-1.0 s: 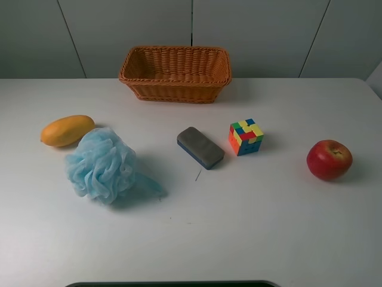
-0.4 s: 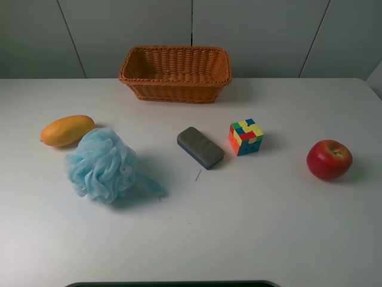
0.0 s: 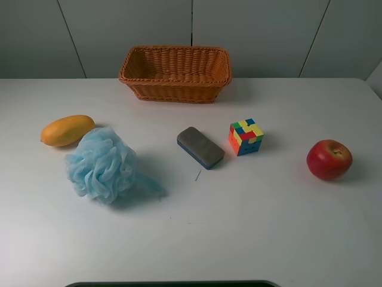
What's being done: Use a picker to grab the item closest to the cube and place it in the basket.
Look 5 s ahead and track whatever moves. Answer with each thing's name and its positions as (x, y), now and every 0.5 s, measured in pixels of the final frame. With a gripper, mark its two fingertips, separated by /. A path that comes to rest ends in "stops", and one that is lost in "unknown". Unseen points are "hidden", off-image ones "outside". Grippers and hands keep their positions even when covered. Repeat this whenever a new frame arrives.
grey and blue board eraser: (201, 148) (201, 148) (201, 148) (201, 148) (201, 148) (201, 148) (197, 150) (189, 130) (170, 72) (153, 27) (158, 53)
black robot gripper: outside (300, 65)/(327, 56) (205, 116)/(234, 105) (199, 134)/(227, 121) (192, 153)/(220, 136) (188, 167)/(216, 148) (192, 162)/(208, 149) (186, 139)/(200, 130) (168, 85)/(182, 76) (152, 43)/(167, 35) outside

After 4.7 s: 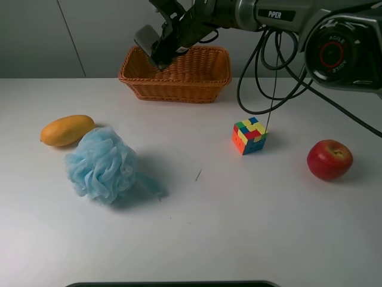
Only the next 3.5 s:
grey and blue board eraser: (153, 47) (162, 58) (171, 69) (178, 78) stops

